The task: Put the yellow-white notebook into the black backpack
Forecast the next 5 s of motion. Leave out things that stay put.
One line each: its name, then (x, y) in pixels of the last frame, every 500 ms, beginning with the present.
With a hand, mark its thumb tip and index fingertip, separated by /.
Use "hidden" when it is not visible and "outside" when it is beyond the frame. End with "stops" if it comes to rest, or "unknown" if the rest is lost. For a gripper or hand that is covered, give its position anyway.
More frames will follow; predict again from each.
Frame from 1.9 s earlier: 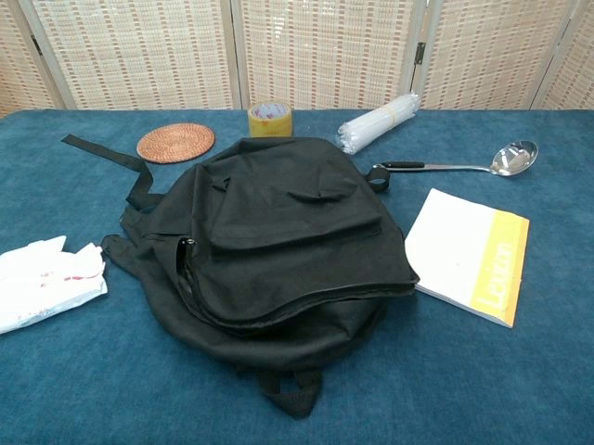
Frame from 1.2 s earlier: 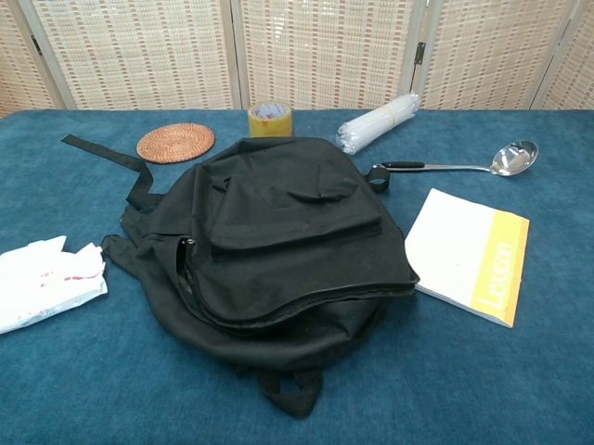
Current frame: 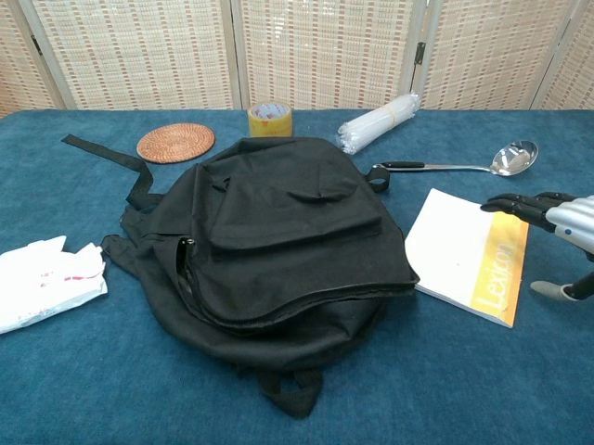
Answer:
yellow-white notebook: (467, 257) (467, 257) (453, 243) (445, 226) (441, 227) (442, 225) (471, 203) (529, 85) (575, 6) (565, 17) (564, 24)
left robot hand: outside outside outside outside outside outside outside (0, 190)/(57, 106) (132, 273)/(216, 175) (242, 337)/(325, 250) (272, 327)/(327, 259)
right robot hand: (532, 286)/(482, 208) (521, 291)/(469, 214) (498, 269)/(453, 193) (476, 240)/(426, 160) (459, 244)/(418, 201) (457, 244)/(443, 226) (490, 213)/(498, 202) (566, 97)/(592, 79) outside outside outside

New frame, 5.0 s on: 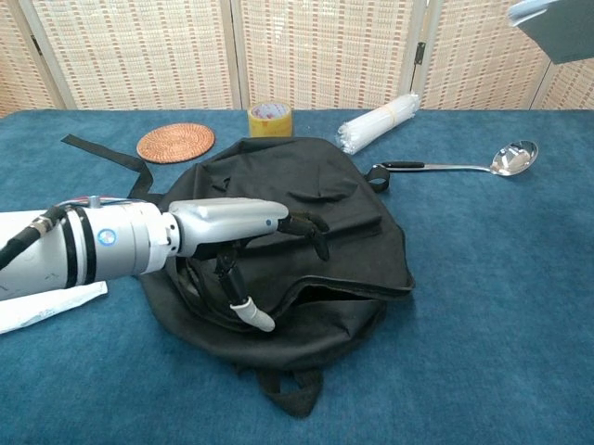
yellow-white notebook: (564, 24) (562, 32) (546, 45) (505, 80) (402, 165) (276, 249) (257, 241) (259, 237) (275, 240) (299, 249) (302, 260)
black backpack: (269, 254) (268, 253) (269, 248) (270, 235) (270, 217) (270, 217) (271, 216) (271, 216) (270, 225) (268, 247) (267, 252)
left robot hand: (272, 327)/(327, 259) (278, 282)/(298, 232) (274, 219)/(285, 181) (270, 151)/(274, 118) (269, 94)/(278, 58) (270, 94)/(279, 59) (268, 93)/(277, 57) (263, 94)/(271, 58) (256, 99)/(263, 71) (256, 104)/(269, 87) (246, 109)/(263, 82)
right robot hand: outside outside outside outside (448, 180)/(523, 159) (346, 260)/(358, 238) (297, 260)/(309, 243) (293, 254)/(306, 240) (310, 255)/(303, 228) (348, 259)/(277, 181) (387, 274)/(306, 191)

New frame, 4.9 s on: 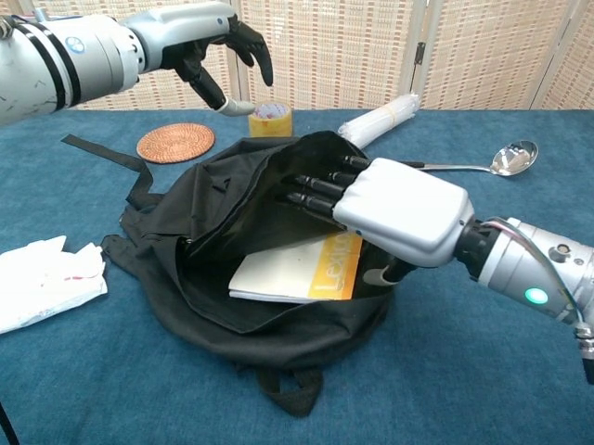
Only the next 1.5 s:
left robot hand: (253, 109)/(269, 84) (214, 109)/(237, 73) (93, 127)/(117, 82) outside
right robot hand: (365, 276)/(289, 197) (477, 265)/(375, 171) (592, 148)/(551, 103) outside

